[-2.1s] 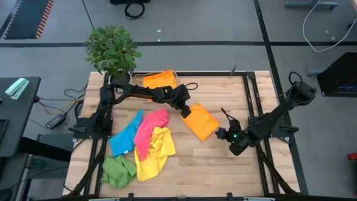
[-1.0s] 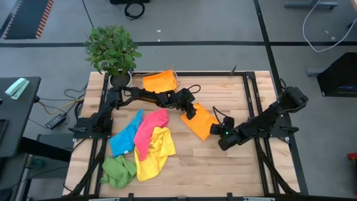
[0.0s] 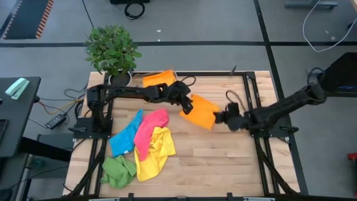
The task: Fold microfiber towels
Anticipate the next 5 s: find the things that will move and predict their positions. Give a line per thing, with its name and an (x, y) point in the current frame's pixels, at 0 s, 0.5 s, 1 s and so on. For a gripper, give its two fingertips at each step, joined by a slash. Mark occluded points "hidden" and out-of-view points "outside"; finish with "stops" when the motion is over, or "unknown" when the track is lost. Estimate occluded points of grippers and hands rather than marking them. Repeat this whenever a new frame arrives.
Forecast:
orange microfiber towel: (200, 112) (184, 100) (167, 87) (161, 84) stops
robot's left gripper: (192, 101)/(192, 101) (174, 82)/(174, 82) (152, 76)/(153, 76) (148, 80)/(149, 80) (147, 82)/(150, 83) (145, 79)/(150, 81) (163, 84)/(163, 84) (167, 76)/(167, 76) (169, 73)/(170, 74) (157, 103)/(158, 104) (149, 132)/(152, 139)
robot's right gripper: (214, 112)/(214, 112) (195, 81)/(195, 81) (170, 75)/(170, 75) (168, 77)/(168, 77) (169, 79)/(171, 77) (175, 70)/(179, 66) (192, 81)/(195, 78) (209, 92)/(212, 90) (210, 90)/(213, 88) (204, 99)/(206, 97) (200, 119)/(200, 116)

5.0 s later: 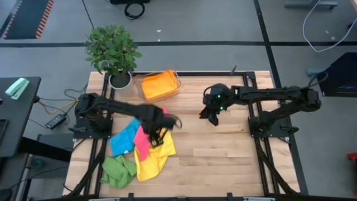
pink microfiber towel: (150, 131) (150, 131) (152, 130) (162, 127) (177, 135) (194, 146) (197, 148) (197, 149) (197, 149) (196, 149) (192, 147)
robot's left gripper: (149, 132)/(152, 139) (144, 139)/(148, 149) (140, 141)/(142, 147) (156, 136)/(156, 137) (207, 130)/(207, 130) (179, 155)/(180, 156) (172, 150)/(176, 156) (187, 144)/(190, 150) (186, 144)/(189, 150) (186, 146)/(189, 152) (204, 138)/(207, 142)
robot's right gripper: (200, 119)/(200, 116) (200, 131)/(201, 129) (203, 142)/(204, 139) (213, 143)/(214, 140) (225, 126)/(225, 123) (227, 137)/(228, 133) (225, 140)/(226, 137) (220, 131)/(222, 129) (217, 131)/(219, 128) (215, 133)/(215, 133) (208, 124)/(208, 124)

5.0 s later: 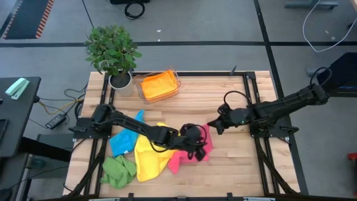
pink microfiber towel: (192, 147) (192, 147) (192, 151) (192, 157) (192, 157) (192, 154) (192, 150) stops
robot's left gripper: (204, 138)/(207, 142) (203, 135)/(207, 137) (205, 137)/(206, 142) (211, 146)/(211, 151) (209, 143)/(209, 147) (206, 142)/(207, 145) (194, 140)/(196, 143) (202, 156)/(201, 159) (208, 136)/(203, 142) (204, 131)/(199, 134) (202, 126)/(198, 127)
robot's right gripper: (208, 124)/(208, 124) (206, 124)/(206, 124) (209, 138)/(209, 138) (214, 153)/(214, 153) (209, 140)/(209, 140) (206, 132)/(206, 132) (205, 127)/(205, 127) (205, 128)/(205, 128) (203, 125)/(203, 125) (198, 125)/(198, 125) (197, 125)/(197, 125)

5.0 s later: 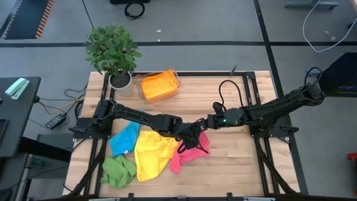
pink microfiber towel: (190, 149) (189, 148) (188, 147) (186, 147) (185, 147) (187, 145) (201, 135) (202, 120) (206, 130) stops
yellow microfiber towel: (155, 151) (155, 151) (155, 151) (155, 151) (155, 151) (156, 152) (161, 152) stops
robot's left gripper: (202, 126)/(198, 127) (202, 124)/(202, 124) (198, 126)/(198, 127) (186, 129)/(186, 129) (183, 129)/(183, 129) (179, 133)/(179, 133) (173, 136)/(173, 136) (176, 125)/(176, 126) (176, 146)/(178, 154) (191, 146)/(190, 153) (191, 143)/(189, 147)
robot's right gripper: (197, 125)/(197, 125) (198, 125)/(198, 125) (199, 125)/(200, 125) (207, 143)/(207, 135) (202, 142)/(203, 136) (202, 140)/(202, 140) (228, 117)/(228, 117) (232, 103)/(232, 103) (229, 137)/(229, 137) (229, 141)/(229, 141) (228, 141)/(228, 141)

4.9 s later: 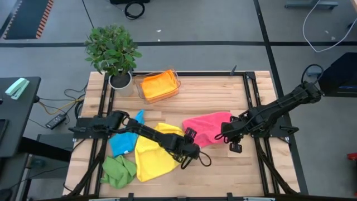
pink microfiber towel: (207, 130) (207, 130) (207, 130) (207, 130) (211, 122) (210, 88) (209, 106) (207, 130) (206, 124) stops
robot's left gripper: (192, 141)/(189, 146) (191, 146)/(187, 150) (192, 143)/(189, 147) (195, 145)/(193, 148) (196, 127)/(196, 127) (189, 72)/(189, 72) (187, 124)/(187, 124) (182, 125)/(182, 125) (188, 107)/(188, 107) stops
robot's right gripper: (228, 141)/(228, 141) (228, 141)/(228, 141) (227, 141)/(227, 141) (226, 141)/(226, 141) (230, 123)/(230, 123) (240, 75)/(240, 75) (237, 127)/(237, 127) (233, 142)/(233, 142) (236, 131)/(236, 131) stops

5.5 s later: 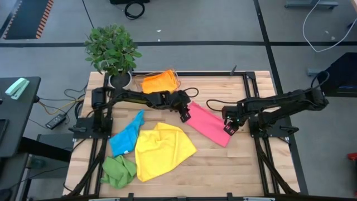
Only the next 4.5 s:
pink microfiber towel: (208, 124) (208, 124) (204, 126) (203, 124) (201, 122) (197, 117) stops
robot's left gripper: (188, 106)/(190, 110) (188, 116)/(188, 116) (185, 112)/(185, 112) (197, 120)/(197, 120) (194, 129)/(194, 130) (188, 121)/(189, 121) (189, 122)/(189, 122) (187, 123)/(188, 124) (184, 121)/(185, 121) (185, 114)/(186, 115)
robot's right gripper: (232, 129)/(235, 126) (227, 133)/(227, 132) (224, 140)/(224, 140) (212, 118)/(212, 118) (203, 116)/(203, 116) (209, 109)/(209, 109) (203, 115)/(203, 115) (204, 115)/(204, 115) (208, 112)/(208, 112) (204, 113)/(204, 113)

